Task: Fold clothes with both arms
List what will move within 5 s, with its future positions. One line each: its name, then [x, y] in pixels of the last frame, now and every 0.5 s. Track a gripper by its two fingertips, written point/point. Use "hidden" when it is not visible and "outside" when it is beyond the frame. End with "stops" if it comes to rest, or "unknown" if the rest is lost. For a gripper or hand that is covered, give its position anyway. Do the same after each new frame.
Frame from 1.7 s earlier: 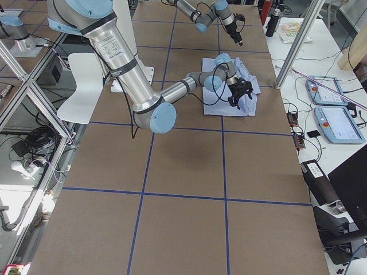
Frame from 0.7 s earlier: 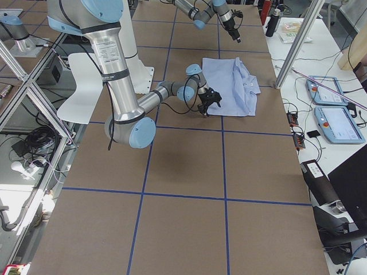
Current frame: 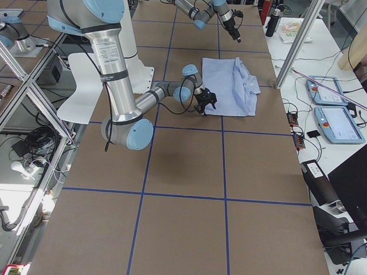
light blue shirt: [229, 88] [229, 88] [227, 88] [220, 91] [206, 94] [192, 97] [183, 99] [183, 99] [183, 99] [189, 95] [199, 90]
robot's left gripper: [235, 40]/[239, 43] [235, 40]/[239, 43] [235, 40]/[239, 43] [235, 39]/[239, 41] [229, 38]/[232, 39] [204, 45]/[206, 44] [190, 54]/[193, 55] [193, 61]/[196, 62] [195, 64]/[197, 65] [195, 67]/[197, 69] [200, 66]/[200, 66]
robot's right gripper: [214, 109]/[206, 116] [207, 113]/[206, 114] [205, 112]/[204, 112] [188, 106]/[188, 106] [149, 96]/[149, 96] [137, 87]/[130, 89] [171, 82]/[159, 89] [198, 88]/[187, 96] [210, 97]/[200, 106] [213, 99]/[203, 108] [213, 99]/[203, 108]

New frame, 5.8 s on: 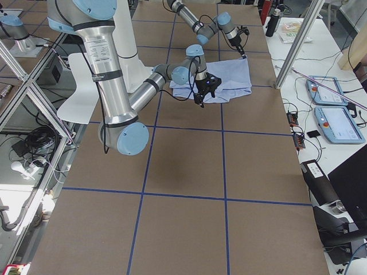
robot's left gripper: [244, 58]/[244, 58] [249, 52]/[250, 55] [233, 37]/[234, 40] [224, 31]/[225, 34] [222, 29]/[223, 32] [222, 29]/[223, 31] [222, 29]/[223, 31] [222, 30]/[223, 32] [222, 30]/[223, 32] [221, 29]/[221, 32] [219, 28]/[220, 31]
robot's right gripper: [213, 98]/[203, 107] [213, 90]/[204, 100] [203, 77]/[196, 87] [192, 77]/[191, 85] [190, 79]/[191, 85] [191, 86]/[192, 92] [194, 98]/[198, 104] [197, 96]/[200, 102] [203, 87]/[207, 93] [205, 88]/[210, 93] [205, 90]/[210, 95]

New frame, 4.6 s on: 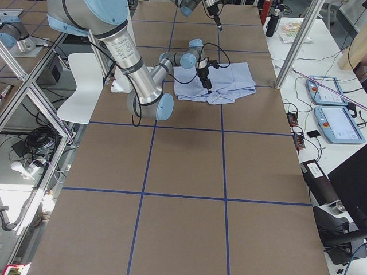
robot's left gripper: [220, 29]/[221, 31] [219, 28]/[220, 30] [219, 27]/[219, 29] [218, 26]/[218, 28] [216, 26]/[216, 27] [213, 24]/[213, 26] [213, 24]/[213, 25] [211, 23]/[211, 24] [210, 21]/[210, 23] stops
robot's right gripper: [205, 88]/[210, 93] [206, 91]/[212, 96] [212, 102]/[219, 106] [215, 104]/[222, 110] [222, 89]/[228, 94] [228, 86]/[233, 92] [229, 86]/[234, 92] [230, 87]/[235, 92] [237, 101]/[243, 106] [240, 104]/[247, 111] [229, 99]/[230, 109]

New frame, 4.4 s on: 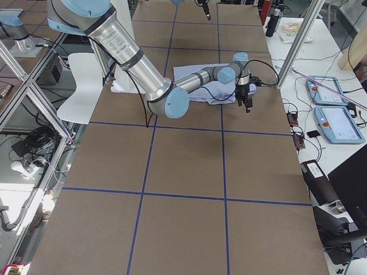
robot's right gripper: [240, 106]/[248, 112] [234, 101]/[237, 110] [216, 93]/[212, 103] [201, 88]/[193, 97] [193, 92]/[184, 100] [184, 93]/[175, 100] [182, 93]/[174, 100] [184, 94]/[176, 100] [185, 92]/[177, 99] [184, 93]/[177, 99] [183, 96]/[179, 99]

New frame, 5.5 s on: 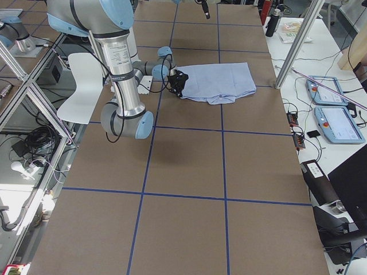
light blue shirt: [215, 82] [213, 83] [210, 84] [208, 85] [206, 85] [204, 86] [203, 86] [203, 86] [205, 85] [207, 85] [209, 84]
robot's left gripper: [209, 19]/[208, 20] [204, 24]/[206, 24] [185, 45]/[189, 44] [167, 58]/[172, 60] [166, 63]/[170, 65] [165, 65]/[168, 68] [164, 67]/[166, 69] [164, 68]/[166, 70] [164, 68]/[164, 68] [169, 58]/[169, 58] [192, 44]/[192, 44]
robot's right gripper: [181, 97]/[181, 97] [179, 93]/[179, 93] [173, 89]/[172, 89] [170, 91]/[170, 91] [167, 91]/[166, 91] [165, 91]/[165, 91] [165, 90]/[165, 90] [165, 90]/[164, 90] [165, 90]/[164, 90] [168, 85]/[168, 85] [186, 77]/[185, 77]

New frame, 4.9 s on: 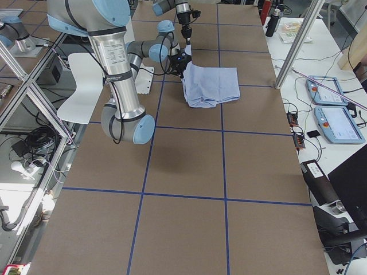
light blue shirt: [209, 84] [212, 84] [216, 83] [219, 83] [220, 84] [223, 85] stops
robot's left gripper: [188, 46]/[188, 46] [205, 44]/[205, 44] [219, 50]/[219, 50] [227, 57]/[227, 57] [233, 60]/[233, 60] [237, 60]/[239, 61] [238, 53]/[242, 55] [231, 39]/[231, 42] [226, 18]/[222, 23] [213, 1]/[207, 6] outside
robot's right gripper: [182, 78]/[182, 78] [201, 76]/[201, 76] [217, 79]/[217, 79] [229, 82]/[229, 82] [234, 87]/[234, 87] [240, 87]/[238, 90] [250, 84]/[244, 92] [252, 104]/[248, 115] [250, 143]/[248, 158] [227, 181]/[227, 200] [205, 180]/[204, 200]

